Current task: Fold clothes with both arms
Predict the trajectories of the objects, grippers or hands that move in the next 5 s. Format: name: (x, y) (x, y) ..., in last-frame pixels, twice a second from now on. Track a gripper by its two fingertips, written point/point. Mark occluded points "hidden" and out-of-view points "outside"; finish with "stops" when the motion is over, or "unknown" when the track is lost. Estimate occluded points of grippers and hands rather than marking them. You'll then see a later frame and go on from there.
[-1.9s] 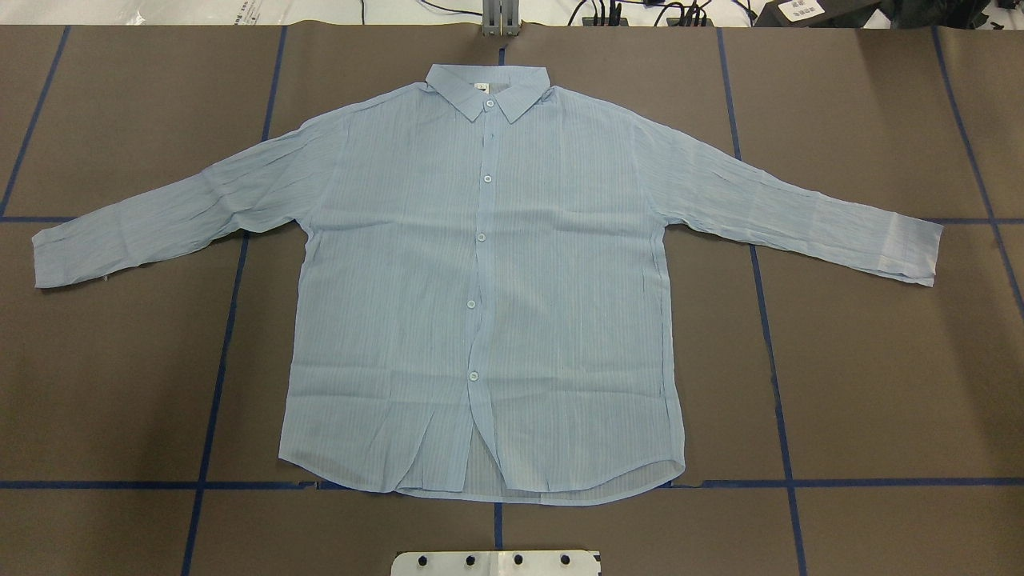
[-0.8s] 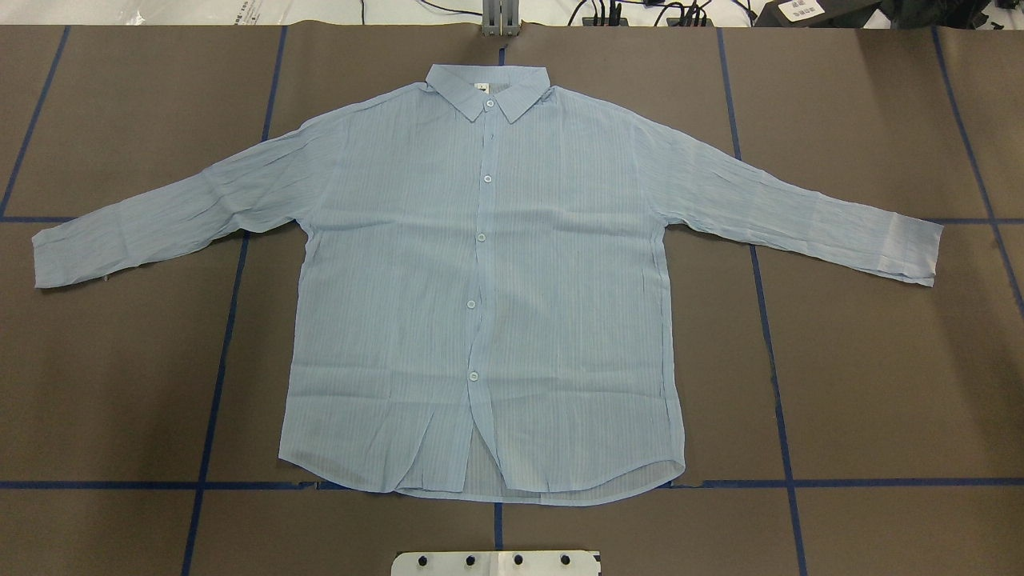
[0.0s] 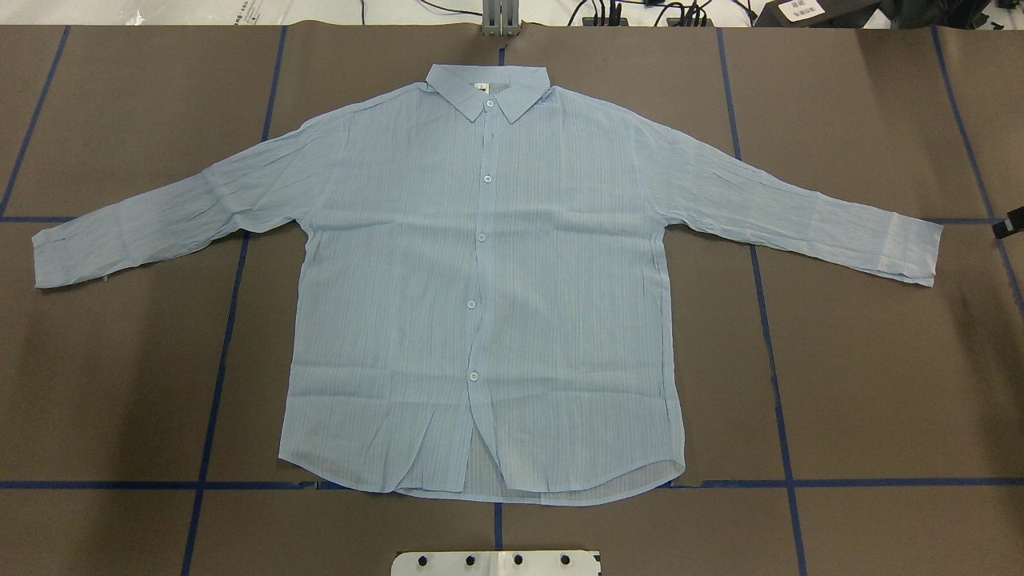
robot's right gripper: (998, 232)/outside (942, 236)/(991, 228) (927, 244)/(974, 235) (922, 246)/(964, 236) (918, 242)/(958, 233) (921, 243)/(952, 236) (921, 243)/(950, 237) (920, 240)/(945, 235) (926, 236)/(931, 235) (925, 237)/(933, 235) (916, 239)/(945, 232)

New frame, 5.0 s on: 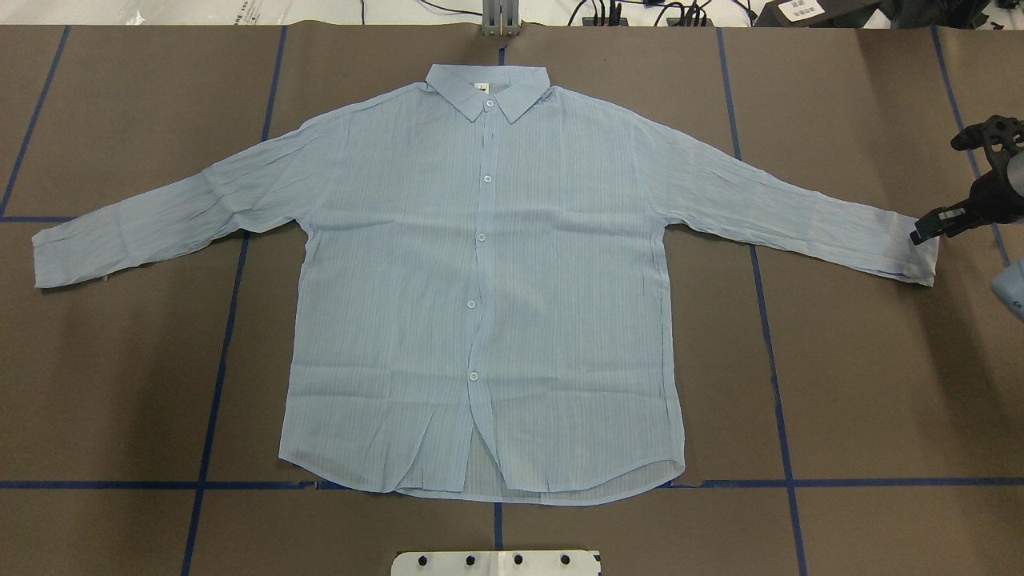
robot's right gripper: (916, 239)/(946, 232) (917, 237)/(947, 230) (916, 232)/(943, 226) (919, 231)/(938, 227) (923, 230)/(933, 228) (927, 229)/(929, 229) (930, 222)/(930, 222) (936, 216)/(936, 216) (931, 226)/(952, 222) (921, 231)/(953, 225) (925, 234)/(947, 230)

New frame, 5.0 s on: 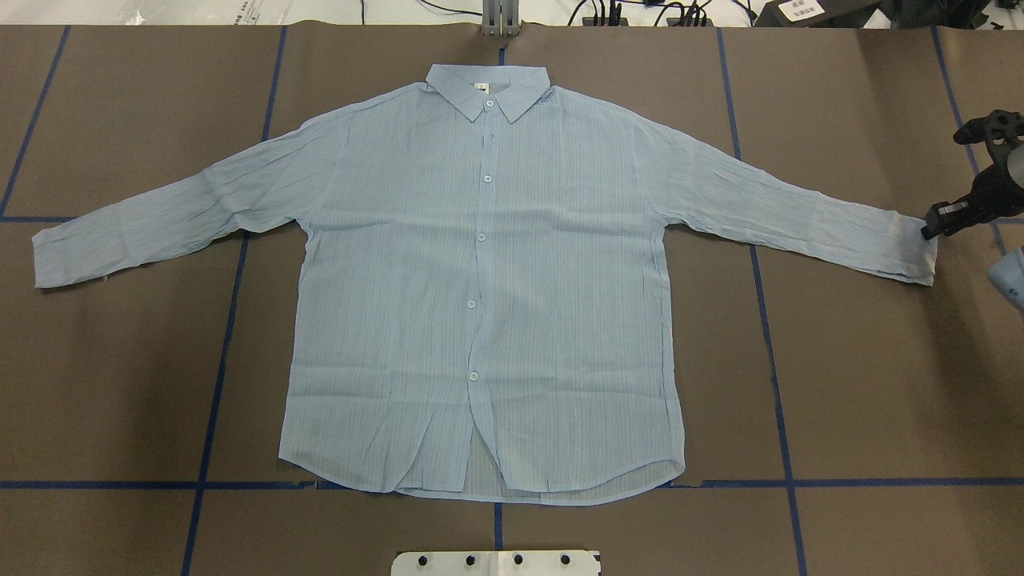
light blue button-up shirt: (486, 282) (486, 282) (486, 281) (484, 280) (483, 280) (470, 282) (461, 283) stops
robot's right gripper: (926, 234)/(946, 230) (932, 233)/(937, 232) (934, 231)/(934, 231) (924, 205)/(924, 205) (851, 178)/(851, 178) (683, 188)/(683, 188) (560, 155)/(561, 155) (471, 126)/(472, 126) (422, 137)/(422, 137) (411, 146)/(411, 146) (390, 135)/(410, 134)

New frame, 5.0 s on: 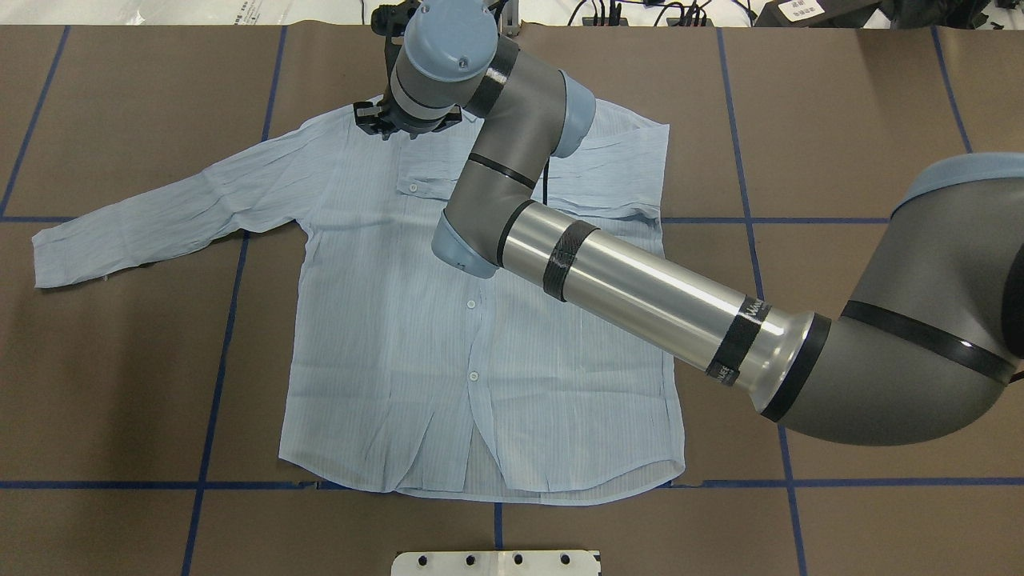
robot's left gripper: outside outside outside outside/(32, 227) (5, 259)/(56, 248) (20, 269)/(72, 259) (18, 274)/(71, 264) (9, 282)/(60, 272) (14, 282)/(56, 273) stops
robot's right gripper: (388, 135)/(411, 134) (384, 124)/(445, 126) (448, 114)/(511, 119) (537, 132)/(601, 132) (585, 153)/(649, 149) stops

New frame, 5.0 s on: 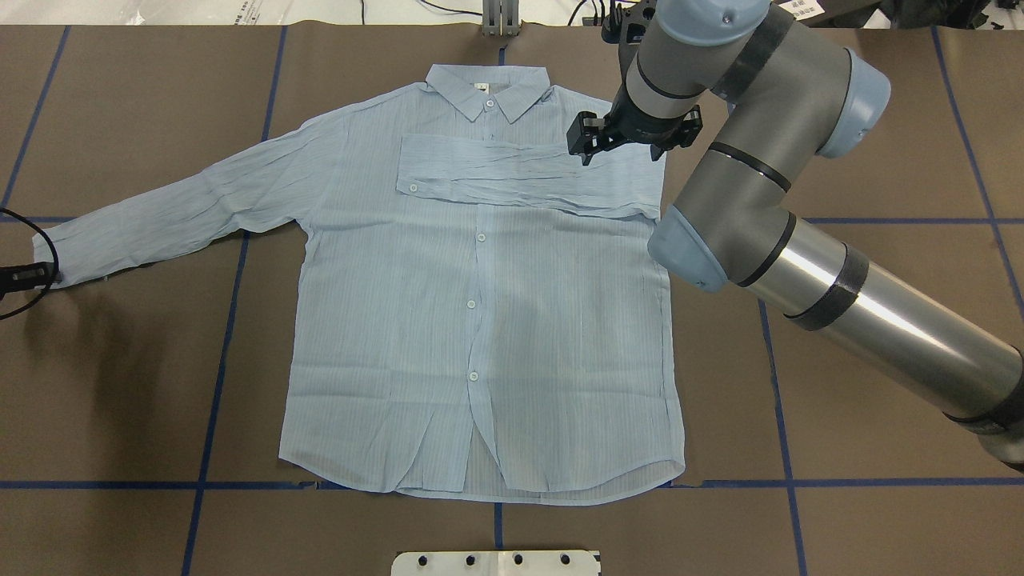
light blue button-up shirt: (453, 285) (453, 285) (452, 285) (451, 286) (456, 286) (460, 286) (467, 287) (476, 289) (483, 291) stops
robot's left gripper: (18, 283)/(56, 275) (23, 284)/(57, 277) (29, 283)/(54, 278) (42, 280)/(45, 279) (54, 267)/(56, 267) (112, 216)/(113, 216) (226, 132)/(227, 131) (387, 107)/(388, 106) (492, 143)/(493, 143) (520, 199)/(521, 198) (524, 217)/(526, 216)
robot's right gripper: (587, 160)/(650, 155) (588, 160)/(651, 155) (589, 160)/(652, 156) (589, 161)/(652, 156) (591, 161)/(654, 156) (603, 166)/(666, 162) (646, 179)/(709, 175) (688, 187)/(750, 183) (693, 190)/(755, 185) (693, 191)/(756, 186) (717, 204)/(780, 198)

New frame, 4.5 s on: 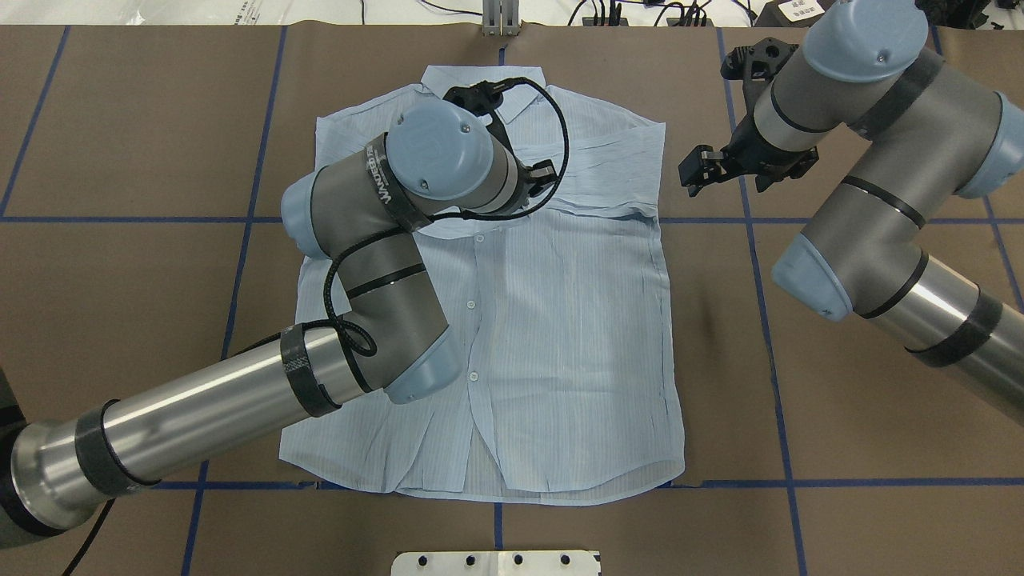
robot's left gripper: (520, 199)/(521, 198) (524, 217)/(526, 216) (549, 233)/(557, 230) (541, 257)/(587, 246) (466, 254)/(519, 242) (377, 247)/(433, 241) (284, 293)/(342, 296) (232, 310)/(291, 315) (222, 351)/(280, 354) (225, 357)/(283, 361) (235, 356)/(292, 361)
robot's right gripper: (693, 191)/(755, 186) (717, 204)/(779, 198) (790, 199)/(852, 192) (819, 187)/(882, 179) (807, 191)/(869, 185) (752, 218)/(814, 217) (710, 247)/(771, 250) (676, 287)/(738, 290) (650, 339)/(711, 340) (635, 405)/(696, 404) (643, 444)/(705, 443)

